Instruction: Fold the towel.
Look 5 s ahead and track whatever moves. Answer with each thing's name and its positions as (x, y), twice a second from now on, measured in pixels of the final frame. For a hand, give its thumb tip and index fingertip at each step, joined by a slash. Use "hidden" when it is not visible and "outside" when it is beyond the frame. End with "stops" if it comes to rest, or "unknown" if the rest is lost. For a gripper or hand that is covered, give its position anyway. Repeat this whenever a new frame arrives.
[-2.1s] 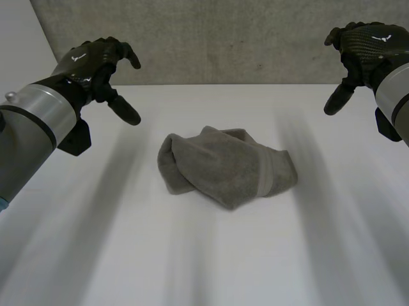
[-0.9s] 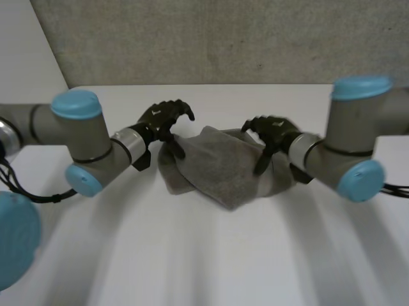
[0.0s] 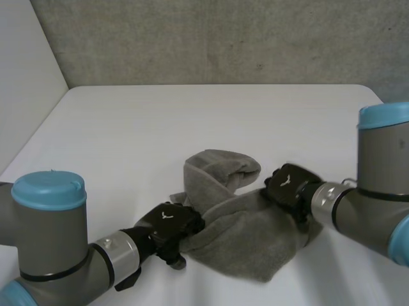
grey towel: (243, 220) (242, 220) (240, 220) (224, 181) (194, 143) (171, 145) (208, 185) (203, 197) (219, 181) (212, 176) (211, 168)
left robot hand: (181, 265)/(201, 226) (194, 176)/(215, 136) (186, 193)/(203, 166) (165, 147)/(176, 124) (137, 100)/(143, 82) (122, 124)/(129, 110) (155, 216)/(162, 199) (162, 241)/(171, 220) (152, 209)/(159, 191) (132, 166)/(139, 150) (130, 163)/(139, 149)
right robot hand: (301, 223)/(265, 194) (291, 215)/(269, 175) (293, 213)/(273, 174) (287, 146)/(273, 117) (285, 90)/(276, 70) (306, 127)/(281, 101) (299, 189)/(260, 154) (236, 180)/(212, 156) (232, 133)/(214, 117) (284, 135)/(264, 115) (294, 143)/(275, 123)

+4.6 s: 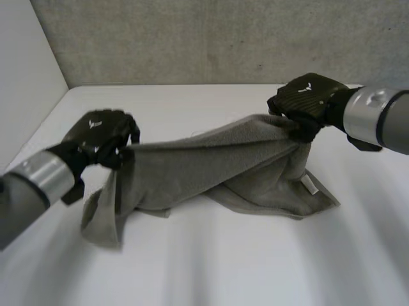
grey towel: (211, 175) (210, 166) (210, 157) (212, 150) (224, 150) (214, 161) (208, 140) (201, 131) (199, 143) (195, 102) (211, 139)
left robot hand: (128, 157)/(135, 142) (131, 165)/(140, 151) (133, 173)/(144, 160) (132, 176)/(143, 164) (118, 158)/(120, 147) (104, 154)/(107, 140) (83, 105)/(86, 89) (70, 61)/(73, 43) (93, 101)/(97, 88) (93, 104)/(98, 91) (84, 153)/(88, 140)
right robot hand: (294, 136)/(273, 115) (294, 145)/(276, 125) (294, 154)/(278, 135) (299, 161)/(285, 144) (321, 161)/(312, 147) (314, 198)/(301, 185) (346, 129)/(334, 111) (362, 56)/(351, 35) (315, 100)/(302, 85) (309, 116)/(295, 105) (328, 152)/(313, 137)

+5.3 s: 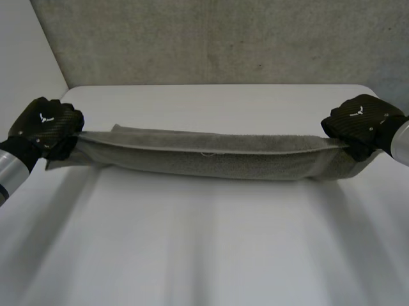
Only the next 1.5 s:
left robot hand: (72, 144)/(78, 131) (100, 129)/(104, 118) (109, 141)/(118, 106) (101, 145)/(106, 105)
right robot hand: (347, 150)/(330, 135) (311, 131)/(298, 117) (307, 128)/(297, 106) (317, 174)/(301, 145)

